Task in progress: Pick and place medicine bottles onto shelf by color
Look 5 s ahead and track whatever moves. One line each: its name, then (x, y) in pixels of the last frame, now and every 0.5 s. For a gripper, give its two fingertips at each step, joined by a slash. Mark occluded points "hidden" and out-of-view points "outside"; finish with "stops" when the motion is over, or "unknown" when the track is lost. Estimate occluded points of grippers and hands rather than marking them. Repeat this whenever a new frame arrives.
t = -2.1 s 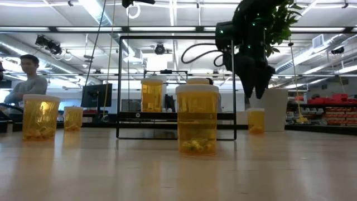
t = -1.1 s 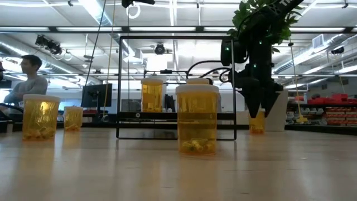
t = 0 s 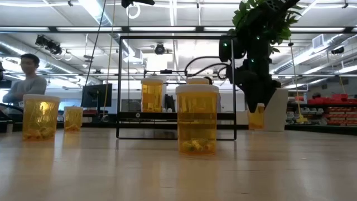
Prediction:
amber pill bottle with white cap: (256, 116) (230, 83) (217, 79) (208, 90) hidden hidden hidden hidden hidden hidden hidden
robot's left gripper: (155, 5)/outside (155, 5)/outside (150, 9)/(153, 1) outside outside outside outside outside outside outside (132, 19)/(136, 14)
robot's right gripper: (252, 112)/(261, 113) (222, 69)/(229, 74) (208, 69)/(217, 76) (199, 83)/(207, 88) (194, 88)/(203, 91) (199, 97)/(209, 99) (200, 98)/(210, 100) (199, 98)/(211, 101) (196, 97)/(208, 101) (193, 95)/(205, 99) (187, 76)/(198, 82)

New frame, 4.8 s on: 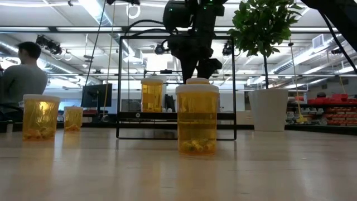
amber pill bottle with white cap: (73, 119) (73, 119) (73, 119) (73, 119) (73, 119) (73, 119) (73, 119) (73, 119) (76, 116) (99, 100) (136, 79)
robot's left gripper: (141, 6)/outside (114, 35)/(120, 31) (99, 55)/(106, 53) (75, 88)/(84, 88) (66, 103)/(76, 105) (75, 108)/(85, 109) (70, 108)/(81, 111) (70, 109)/(80, 111) (72, 109)/(80, 110) (98, 88)/(103, 87) (138, 71)/(142, 68)
robot's right gripper: (186, 84)/(198, 90) (186, 57)/(197, 65) (192, 32)/(201, 41) (204, 19)/(213, 26) (204, 21)/(213, 27) (202, 21)/(212, 27) (202, 21)/(212, 27) (202, 21)/(212, 27) (206, 21)/(215, 27) (218, 8)/(227, 16) (224, 4)/(234, 12)

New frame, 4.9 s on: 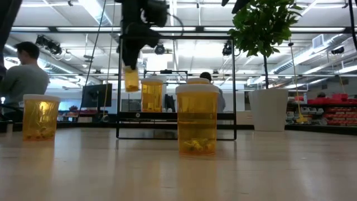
amber pill bottle with white cap: (131, 78) (152, 80) (157, 86) (158, 97) stops
robot's left gripper: (130, 73)/(133, 69) (150, 74)/(153, 70) (155, 79)/(159, 76) (157, 91)/(160, 89) (158, 91)/(159, 90) (158, 91)/(159, 90) (158, 82)/(160, 78) (158, 59)/(161, 52) (144, 31)/(150, 16) (80, 29)/(75, 8) (49, 63)/(31, 50)
robot's right gripper: (223, 6)/(233, 14) outside/(242, 3) outside/(242, 1) outside/(242, 1) outside/(242, 1) outside/(242, 1) outside/(242, 1) outside outside outside/(284, 11) (287, 18)/(287, 28)

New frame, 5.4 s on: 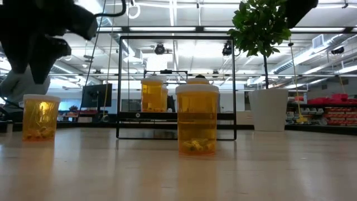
amber pill bottle with white cap: (41, 118) (41, 118) (41, 118) (41, 118) (42, 117) (50, 111) (58, 106) (73, 97) (117, 76) (142, 76) (154, 89)
robot's left gripper: (39, 83)/(20, 73) (54, 94)/(36, 87) (60, 101)/(38, 96) (56, 108)/(32, 106) (55, 109)/(30, 107) (56, 109)/(38, 108) (61, 109)/(45, 109) (80, 88)/(68, 85) (128, 64)/(125, 61) (153, 66)/(153, 65) (159, 87)/(159, 87)
robot's right gripper: (287, 19)/(291, 29) (283, 20)/(289, 29) (283, 20)/(290, 29) (283, 20)/(290, 29) (282, 20)/(289, 29) (281, 20)/(288, 29) (281, 20)/(288, 29) (281, 20)/(288, 29) (279, 21)/(287, 29) stops

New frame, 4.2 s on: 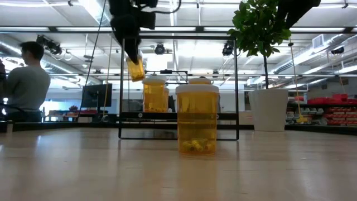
amber pill bottle with white cap: (135, 68) (147, 81) (159, 94) (164, 100) stops
robot's left gripper: (138, 65)/(136, 62) (157, 75)/(157, 74) (163, 91)/(163, 91) (164, 97)/(164, 97) (163, 99)/(164, 99) (163, 99)/(164, 99) (163, 99)/(164, 99) (161, 97)/(163, 97) (165, 80)/(169, 78) (173, 58)/(178, 51) (175, 15)/(178, 4)
robot's right gripper: (279, 21)/(287, 29) (279, 21)/(287, 29) (275, 24)/(284, 31) (274, 26)/(283, 32) (274, 26)/(283, 32) (274, 26)/(283, 32) (274, 26)/(283, 32) (275, 26)/(284, 32) (269, 22)/(279, 30) (277, 12)/(283, 25) outside/(301, 15)

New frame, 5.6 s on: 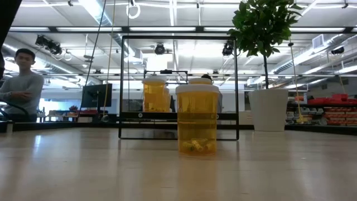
amber pill bottle with white cap: hidden hidden hidden hidden hidden hidden hidden hidden hidden (260, 12) (216, 34)
robot's right gripper: outside outside outside outside outside outside outside outside (352, 5)/(329, 27) outside/(250, 6) (208, 23)/(213, 31)

